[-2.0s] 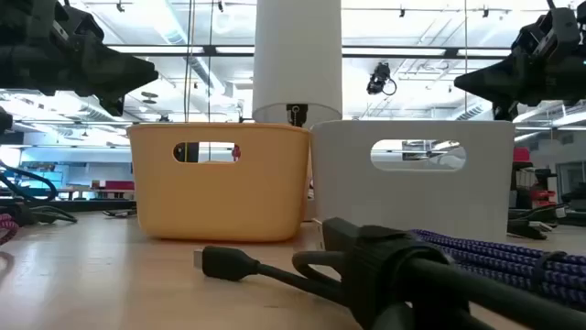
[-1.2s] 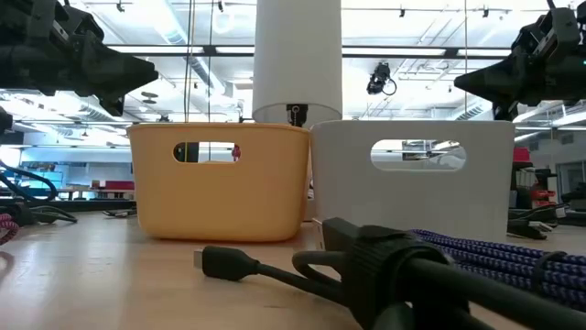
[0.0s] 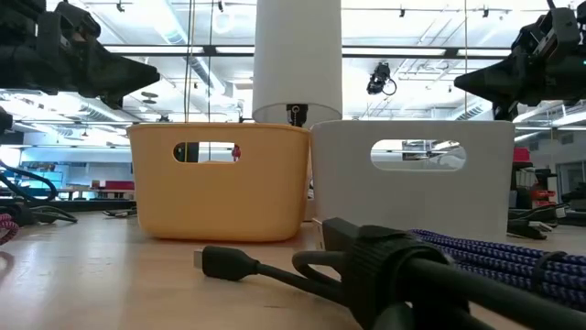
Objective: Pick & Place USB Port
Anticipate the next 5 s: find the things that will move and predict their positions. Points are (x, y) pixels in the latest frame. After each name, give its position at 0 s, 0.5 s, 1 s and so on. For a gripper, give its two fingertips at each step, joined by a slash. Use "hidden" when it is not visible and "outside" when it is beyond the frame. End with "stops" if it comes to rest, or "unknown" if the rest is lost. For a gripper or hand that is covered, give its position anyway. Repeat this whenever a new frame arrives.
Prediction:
robot's left gripper: (159, 78)/(155, 74) (159, 79)/(156, 74) (159, 91)/(161, 86) (169, 116)/(172, 117) (190, 166)/(186, 169) (201, 183)/(196, 186) (214, 183)/(204, 189) (207, 198)/(191, 206) (211, 212)/(196, 221) (210, 216)/(198, 222) (209, 218)/(199, 223)
robot's right gripper: (455, 84)/(454, 84) (455, 83)/(454, 83) (460, 41)/(460, 42) (460, 43)/(460, 43) (457, 53)/(457, 54) (456, 62)/(455, 62) stops

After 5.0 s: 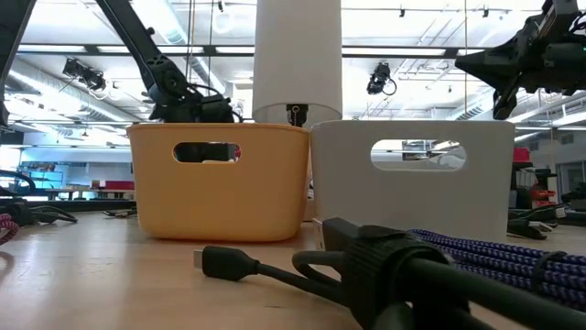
green cable bundle: hidden hidden hidden (186, 66) hidden (162, 23) (223, 11) hidden hidden hidden hidden
robot's left gripper: (209, 218)/(199, 223) (202, 216)/(202, 217) (202, 158)/(202, 158) (189, 55)/(189, 55) outside (166, 0)/(166, 0) outside outside outside outside outside
robot's right gripper: (455, 64)/(455, 64) (455, 64)/(455, 64) (455, 66)/(455, 67) (454, 70)/(454, 70) (455, 68)/(455, 69) (459, 63)/(459, 64) (459, 12)/(458, 13) outside outside outside outside

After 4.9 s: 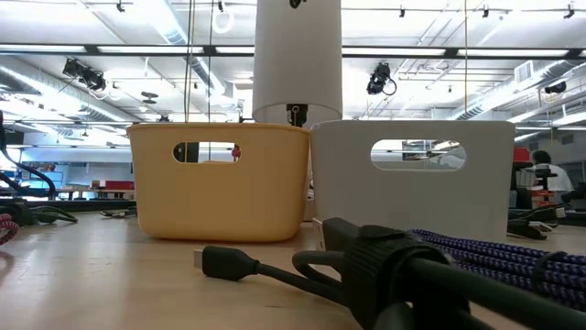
green cable bundle: hidden (371, 32) (383, 61) (397, 93) (401, 120) (382, 128) hidden hidden hidden hidden hidden
robot's right gripper: outside outside (364, 31)/(364, 32) (380, 72)/(380, 74) (378, 89)/(379, 93) (373, 81)/(377, 108) (370, 76)/(374, 99) (414, 116)/(424, 123) (405, 152)/(418, 159) (398, 193)/(412, 199) (400, 207)/(415, 211)

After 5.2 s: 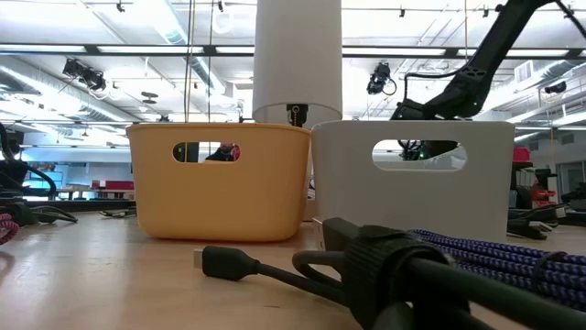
green cable bundle: hidden hidden (439, 139) (441, 81) (427, 70) (399, 90) (402, 108) hidden hidden hidden hidden
robot's right gripper: (401, 213)/(417, 216) (410, 215)/(411, 215) (418, 141)/(419, 141) (421, 74)/(422, 75) (397, 66)/(398, 68) (371, 93)/(371, 95) (374, 107)/(377, 114) (371, 101)/(378, 115) outside outside outside

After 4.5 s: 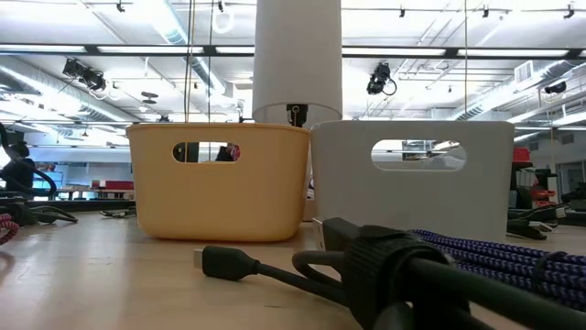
robot's right gripper: outside outside outside outside outside outside (391, 12)/(392, 13) (387, 98)/(388, 98) (392, 125)/(395, 130) (377, 125)/(394, 139) (436, 140)/(443, 143)

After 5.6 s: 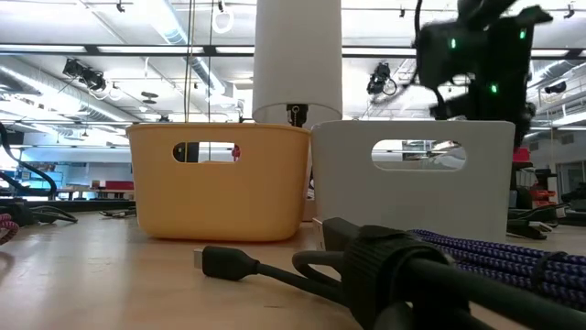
black cable bundle: (520, 220) (520, 220) (516, 211) (489, 159) (409, 16) hidden hidden hidden hidden hidden (230, 101)
robot's left gripper: outside outside outside outside outside outside outside outside outside outside (240, 93)/(241, 92)
robot's right gripper: (488, 185)/(498, 175) (514, 222)/(523, 206) (521, 231)/(524, 227) (484, 183)/(484, 183) outside outside outside outside outside outside outside

